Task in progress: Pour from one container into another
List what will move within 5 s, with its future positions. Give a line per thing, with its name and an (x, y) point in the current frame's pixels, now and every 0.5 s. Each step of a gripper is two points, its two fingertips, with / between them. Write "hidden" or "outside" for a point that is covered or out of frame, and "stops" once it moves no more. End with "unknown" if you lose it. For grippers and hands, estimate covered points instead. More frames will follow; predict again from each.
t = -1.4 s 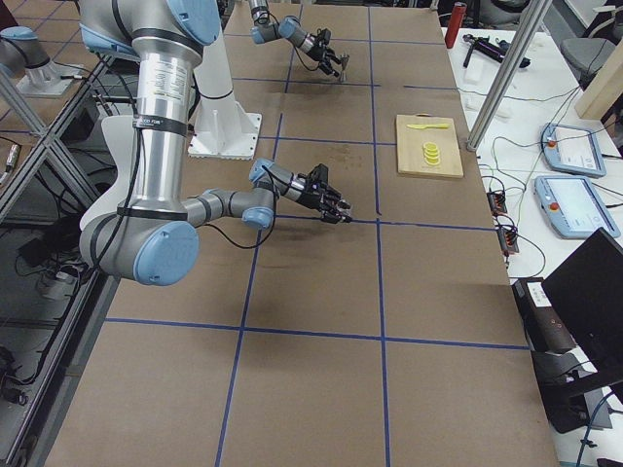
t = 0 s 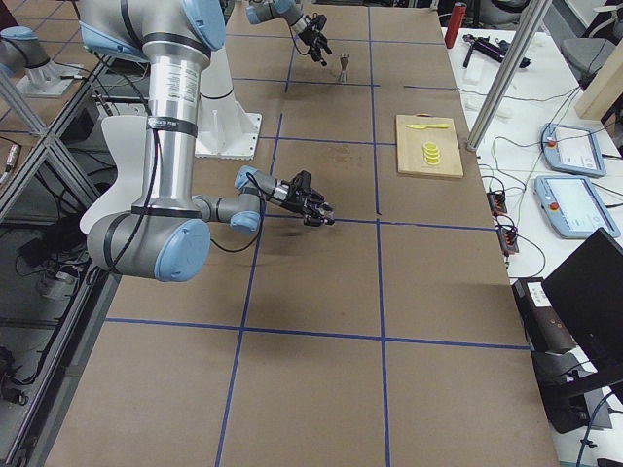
small clear glass cup: (327, 214) (324, 218) (322, 221) stops
robot's left gripper: (330, 59)/(325, 70) (330, 59)/(325, 70) (330, 59)/(325, 70) (331, 59)/(326, 69) (331, 59)/(326, 69) (330, 59)/(325, 70) (329, 59)/(322, 69) (321, 59)/(313, 67) (310, 51)/(304, 59) (304, 44)/(297, 53) (330, 23)/(321, 33)
robot's right gripper: (334, 213)/(334, 223) (331, 217)/(331, 228) (329, 216)/(329, 229) (328, 211)/(327, 230) (327, 213)/(326, 233) (319, 212)/(319, 233) (305, 208)/(307, 229) (285, 204)/(287, 226) (258, 195)/(259, 219) (253, 186)/(252, 213) (272, 203)/(274, 230)

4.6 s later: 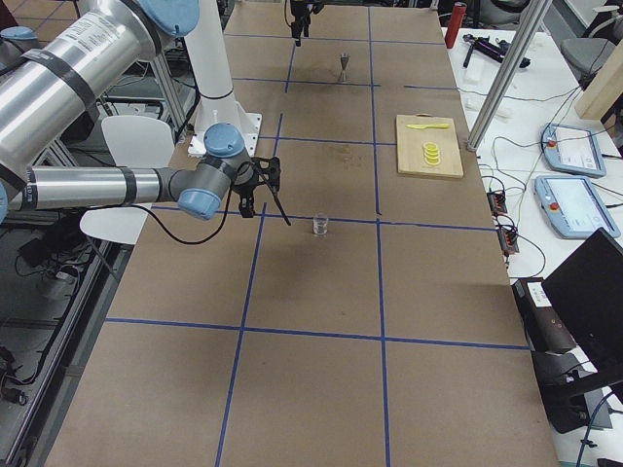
robot's left gripper: (306, 43)/(298, 51) (335, 20)/(326, 30) outside/(359, 10) outside outside outside stops
robot's right gripper: (254, 187)/(253, 214) (276, 205)/(279, 232) (311, 238)/(318, 268) (335, 259)/(340, 293) (335, 262)/(335, 297) (328, 275)/(326, 310) (330, 294)/(329, 330) (343, 295)/(342, 331) (349, 294)/(346, 330) stops

